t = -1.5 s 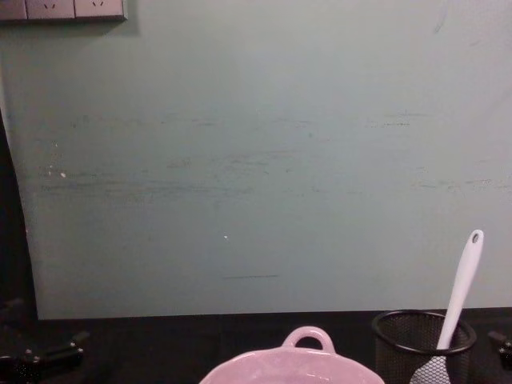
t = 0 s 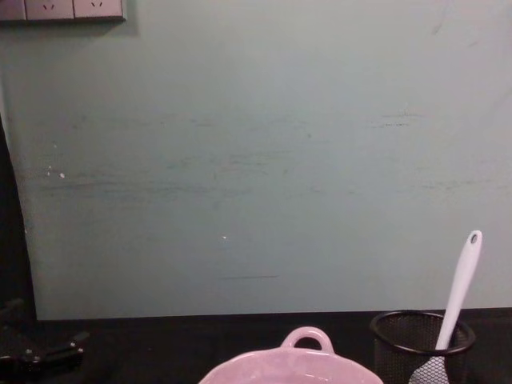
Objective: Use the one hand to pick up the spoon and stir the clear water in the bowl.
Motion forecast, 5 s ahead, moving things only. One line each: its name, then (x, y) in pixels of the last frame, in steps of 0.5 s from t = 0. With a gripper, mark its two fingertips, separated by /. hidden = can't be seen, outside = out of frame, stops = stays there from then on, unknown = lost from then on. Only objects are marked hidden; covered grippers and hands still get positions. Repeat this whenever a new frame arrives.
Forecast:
white silicone spatula: (445, 338) (445, 338) (445, 338) (445, 332) (444, 303) (443, 274) (437, 212) (435, 194) (424, 196) (357, 218) (270, 291)
robot's right gripper: outside (469, 261)/outside (437, 240)/(475, 269) (450, 240)/(471, 255) (468, 240)/(473, 244) (454, 174)/(460, 175) (436, 100)/(442, 100) (434, 79)/(441, 80) (434, 83)/(441, 84) (342, 93)/(349, 94) (262, 183)/(268, 182)

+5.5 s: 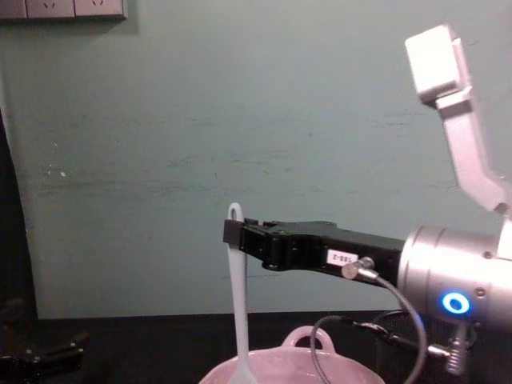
white silicone spatula: (241, 334) (274, 317) (326, 324) (267, 338) (251, 323) (272, 317) (271, 328) (272, 325) (275, 313) (298, 324) (292, 339)
robot's right gripper: (231, 229)/(238, 228) (262, 216)/(269, 215) (315, 220)/(322, 219) (257, 232)/(264, 231) (232, 222)/(238, 221) (296, 210)/(302, 209) (295, 225)/(302, 224) (233, 223)/(240, 222) (253, 213)/(259, 212) (307, 217)/(314, 217) (267, 237)/(274, 236)

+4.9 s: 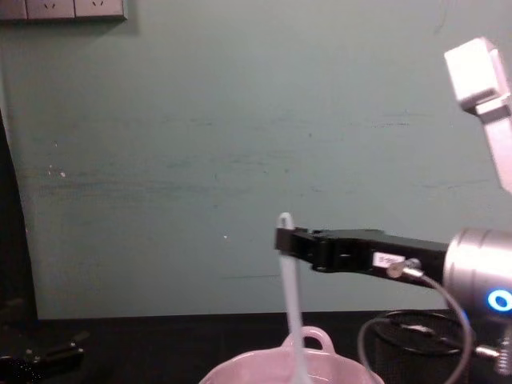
white silicone spatula: (296, 340) (268, 330) (266, 323) (310, 325) (275, 335) (235, 327) (272, 315) (318, 325) (283, 334) (257, 326) (279, 322)
robot's right gripper: (278, 238)/(284, 236) (214, 230)/(221, 229) (253, 221)/(259, 220) (309, 224)/(315, 223) (254, 235)/(262, 234) (213, 223)/(220, 223) (264, 212)/(271, 211) (318, 223)/(324, 223) (259, 236)/(266, 235) (212, 228)/(219, 227) (262, 221)/(269, 220)

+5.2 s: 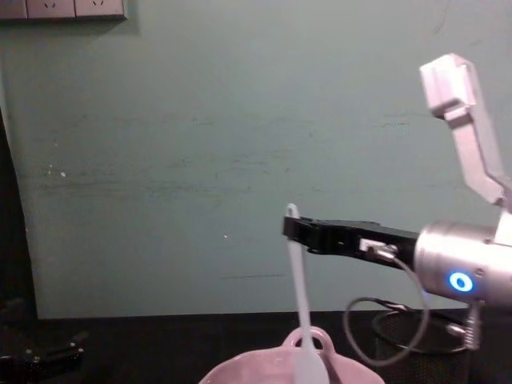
white silicone spatula: (305, 322) (300, 334) (238, 331) (250, 323) (291, 324) (299, 334) (272, 310) (330, 236) (402, 238) (420, 267) (426, 303)
robot's right gripper: (288, 224)/(294, 224) (283, 233)/(290, 232) (224, 227)/(232, 226) (227, 222)/(234, 221) (295, 224)/(302, 223) (271, 237)/(278, 236) (246, 219)/(253, 218) (320, 113)/(327, 113) (406, 119)/(413, 119) (425, 191)/(433, 192) (440, 225)/(447, 228)

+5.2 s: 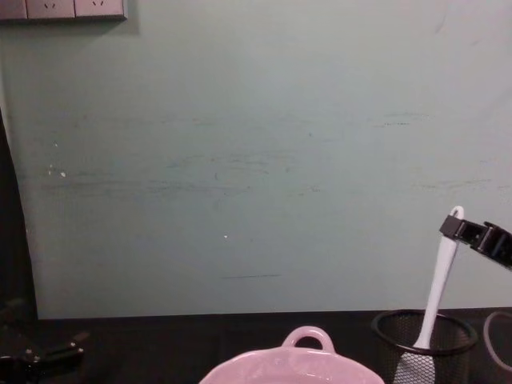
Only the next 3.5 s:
white silicone spatula: (428, 318) (439, 339) stops
robot's right gripper: (449, 224)/(455, 227) (467, 234)/(489, 246) (474, 252)/outside outside outside (505, 342)/outside stops

